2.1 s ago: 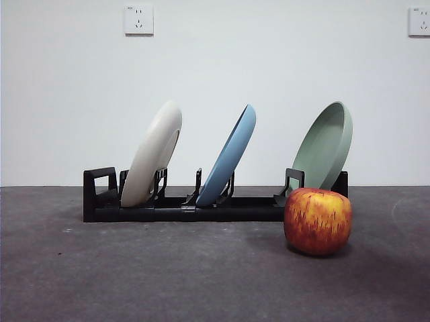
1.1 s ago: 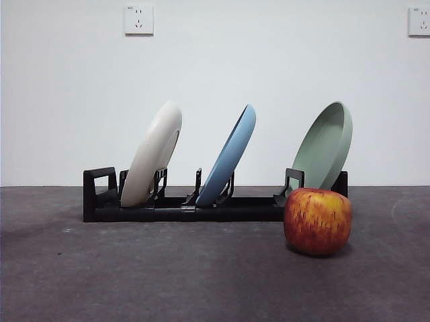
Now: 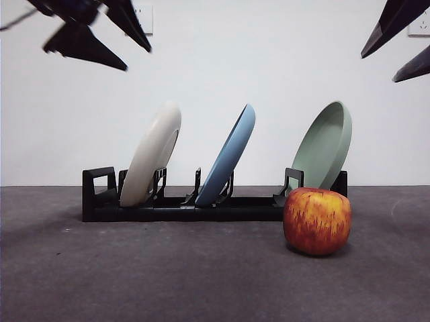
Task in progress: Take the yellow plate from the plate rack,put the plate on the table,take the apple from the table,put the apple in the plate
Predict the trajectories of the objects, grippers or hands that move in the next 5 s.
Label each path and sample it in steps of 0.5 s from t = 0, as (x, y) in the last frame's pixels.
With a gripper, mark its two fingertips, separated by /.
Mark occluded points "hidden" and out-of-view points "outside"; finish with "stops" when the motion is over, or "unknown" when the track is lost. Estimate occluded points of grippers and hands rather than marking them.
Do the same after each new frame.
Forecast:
pale cream plate: (151, 154) (151, 154) (149, 119) (90, 23) (75, 0) (117, 127) (163, 240) (165, 245) stops
red and yellow apple: (317, 221) (317, 221) (317, 221) (317, 221) (317, 221) (317, 221) (317, 221) (317, 221) (317, 221) (317, 221) (312, 200)
left gripper: (126, 68)/(150, 50) (153, 118)/(181, 109) (165, 71)/(174, 72) outside outside (172, 117)/(178, 110) (213, 256)/(225, 243) (216, 166)/(259, 183) outside outside outside
right gripper: (362, 57)/(394, 80) (362, 58)/(394, 81) (363, 58)/(394, 81) (363, 58)/(394, 81) (363, 58)/(394, 81) (363, 58)/(394, 81) (363, 57)/(394, 80) (350, 35)/(383, 58) (295, 80)/(349, 95) (282, 220)/(347, 213) (282, 216)/(339, 210)

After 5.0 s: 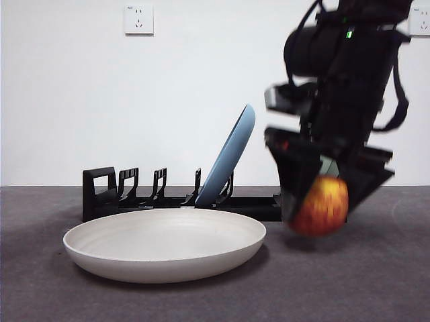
red and yellow apple: (316, 205) (228, 88) (175, 157) (169, 221) stops
right gripper: (286, 221)/(343, 215) (197, 97)/(248, 106) (143, 172)/(197, 174) (137, 241)/(195, 232) (134, 238)/(199, 228) (137, 178)/(207, 180) (202, 35)/(244, 54) (317, 24)/(329, 30) (376, 56)/(379, 59) (411, 68)/(414, 72) (420, 62)/(422, 66)

